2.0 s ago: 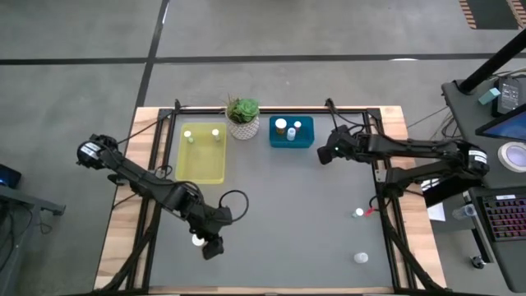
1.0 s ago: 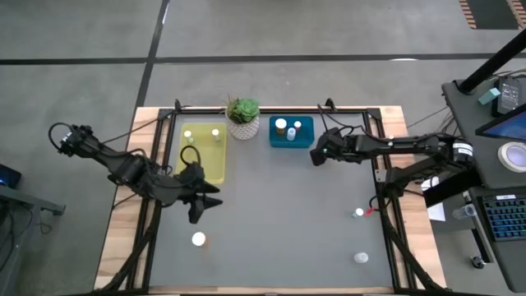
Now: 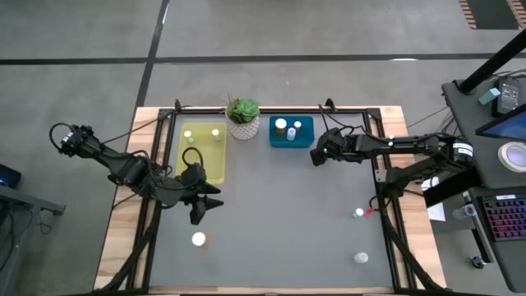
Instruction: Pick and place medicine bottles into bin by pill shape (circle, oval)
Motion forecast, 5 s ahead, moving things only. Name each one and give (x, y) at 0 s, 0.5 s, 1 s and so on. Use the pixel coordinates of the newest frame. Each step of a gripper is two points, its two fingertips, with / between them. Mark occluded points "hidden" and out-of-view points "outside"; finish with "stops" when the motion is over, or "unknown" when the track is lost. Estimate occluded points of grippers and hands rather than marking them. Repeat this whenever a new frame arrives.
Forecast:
robot's right gripper: (319, 151)/(332, 146) (319, 151)/(332, 146) (319, 150)/(332, 146) (320, 150)/(330, 146) (321, 150)/(329, 147) (320, 147)/(328, 143) (317, 140)/(325, 136) (309, 127)/(318, 122) (304, 127)/(312, 122) (298, 129)/(306, 124) (298, 132)/(305, 126)

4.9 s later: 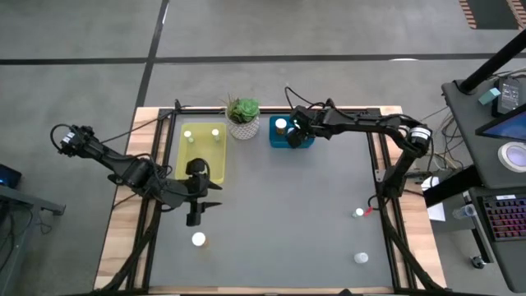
robot's right gripper: (298, 131)/(305, 126) (296, 133)/(307, 126) (298, 131)/(309, 123) (300, 150)/(309, 141) (300, 178)/(307, 169) (337, 202)/(346, 196) (353, 215)/(364, 209) (356, 215)/(366, 208) (355, 215)/(365, 209) (355, 215)/(364, 210) (356, 214)/(361, 212)

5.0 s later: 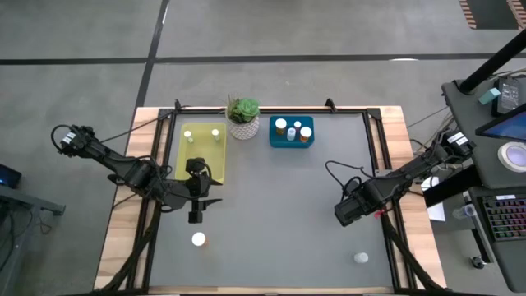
robot's left gripper: (222, 185)/(222, 198) (223, 184)/(223, 197) (230, 187)/(231, 198) (231, 177)/(234, 188) (238, 175)/(240, 185) (239, 178)/(240, 182) (241, 178)/(242, 183) (245, 181)/(245, 186) stops
robot's right gripper: (356, 214)/(361, 212) (315, 197)/(319, 194) (269, 184)/(272, 179) (245, 180)/(246, 175) (241, 179)/(242, 174) (242, 180)/(243, 174) (246, 179)/(247, 165) (253, 184)/(253, 170) (245, 187)/(245, 174) (239, 187)/(239, 176) (239, 184)/(239, 179)

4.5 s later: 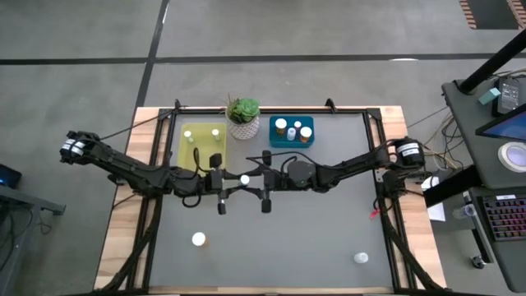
clear vial with white cap: (245, 180) (250, 180) (255, 181) (260, 181) (260, 181) (260, 181) (260, 182) (258, 194) stops
robot's left gripper: (246, 179)/(247, 184) (246, 179)/(247, 185) (242, 175)/(244, 188) (250, 177)/(252, 190) (260, 175)/(262, 188) (262, 178)/(263, 185) (262, 179)/(262, 184) (254, 175)/(255, 178) (250, 175)/(250, 176) (247, 172)/(247, 172) (246, 171)/(246, 171)
robot's right gripper: (239, 187)/(239, 176) (239, 184)/(239, 179) (248, 185)/(248, 180) (259, 186)/(259, 180) (259, 186)/(259, 180) (259, 186)/(259, 180) (259, 186)/(259, 180) (260, 184)/(261, 171) (261, 196)/(262, 184) (259, 204)/(260, 193) (259, 200)/(260, 197)

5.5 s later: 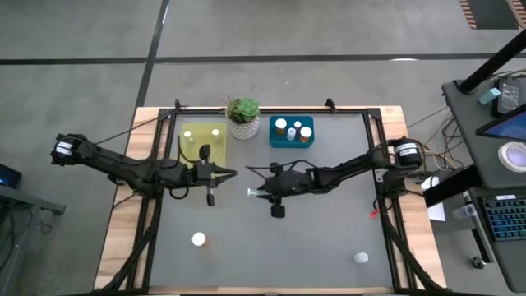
clear vial with white cap: (256, 193) (252, 186) (252, 186) (252, 186) (250, 183) (237, 169) hidden hidden hidden hidden hidden
robot's left gripper: (237, 172)/(237, 173) (238, 175)/(238, 179) (249, 180)/(249, 194) (251, 180)/(251, 190) (251, 181)/(251, 187) (243, 170)/(245, 176) (213, 146)/(217, 150) (200, 141)/(204, 143) (202, 142)/(206, 144) stops
robot's right gripper: (257, 196)/(257, 191) (253, 189)/(253, 184) (253, 189)/(253, 184) (253, 189)/(253, 184) (253, 190)/(252, 183) (258, 181)/(260, 168) (262, 177)/(265, 165) stops

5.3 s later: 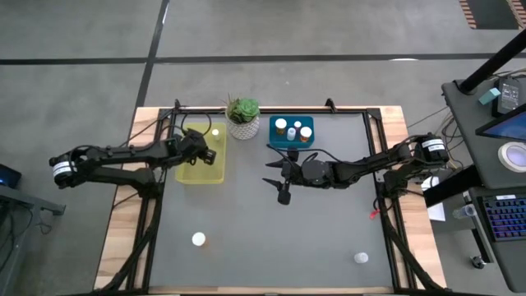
white medicine bottle: (361, 257) (361, 257) (361, 257) (361, 257) (361, 257) hidden hidden hidden hidden hidden (321, 240)
robot's left gripper: (200, 144)/(206, 147) (202, 139)/(208, 142) (223, 140)/(227, 146) (227, 143)/(230, 151) stops
robot's right gripper: (262, 178)/(265, 166) (263, 178)/(265, 166) (270, 189)/(273, 178) (303, 226)/(310, 219) (334, 252)/(345, 247) (357, 259)/(372, 255) (363, 263)/(381, 259) (356, 263)/(372, 260) (360, 263)/(369, 261) (351, 260)/(357, 258) (308, 238)/(311, 233)

